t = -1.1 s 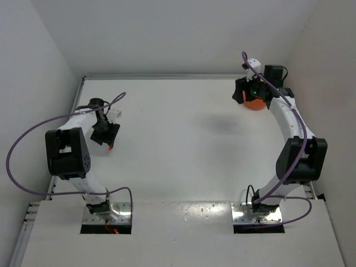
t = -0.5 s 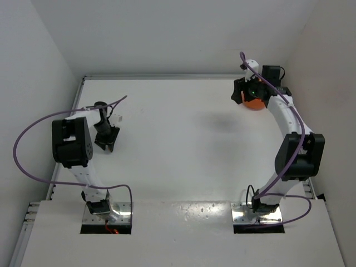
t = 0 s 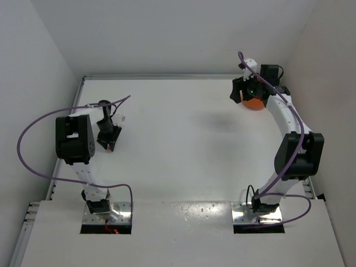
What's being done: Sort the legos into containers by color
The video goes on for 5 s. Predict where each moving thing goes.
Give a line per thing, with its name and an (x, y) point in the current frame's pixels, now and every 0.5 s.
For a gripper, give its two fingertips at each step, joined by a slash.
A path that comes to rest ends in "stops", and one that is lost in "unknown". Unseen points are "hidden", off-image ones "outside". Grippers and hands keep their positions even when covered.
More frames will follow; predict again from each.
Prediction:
small orange lego: (110, 149) (110, 149) (110, 149) (111, 149) hidden hidden (150, 117) (151, 111) (153, 101) (154, 102) (156, 104)
robot's left gripper: (108, 148)/(113, 150) (110, 147)/(114, 149) (111, 148)/(114, 149) (113, 148)/(115, 148) (137, 110)/(138, 110) (149, 117)/(149, 116) (150, 117)/(150, 116) (148, 106)/(149, 105) (152, 99)/(153, 97) (153, 101)/(153, 100) (155, 104)/(155, 102)
robot's right gripper: (232, 96)/(242, 91) (232, 96)/(242, 91) (232, 96)/(242, 91) (228, 97)/(238, 92) (208, 101)/(214, 94) (178, 111)/(180, 103) (163, 119)/(165, 112) (157, 112)/(161, 107) (153, 111)/(157, 106) (153, 109)/(156, 104) (155, 108)/(157, 104)

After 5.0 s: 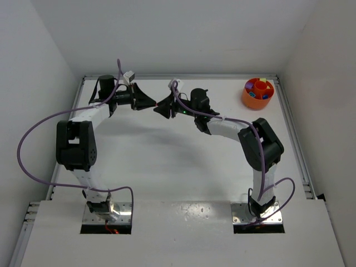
robot's left gripper: (155, 104)/(155, 102) (155, 105)/(155, 103) (155, 104)/(155, 103) (153, 110)/(156, 100) (143, 107)/(151, 100) (137, 92)/(149, 89) (137, 95)/(150, 93) (138, 97)/(151, 94) (138, 97)/(150, 94) (138, 97)/(150, 94) (135, 97)/(149, 95)
robot's right gripper: (155, 108)/(157, 104) (155, 107)/(157, 104) (157, 105)/(157, 105) (160, 104)/(160, 104) (203, 94)/(203, 94) (245, 82)/(245, 82) (262, 81)/(262, 81) (263, 85)/(263, 85) (265, 83)/(265, 83) (264, 82)/(266, 83) (259, 81)/(263, 82)

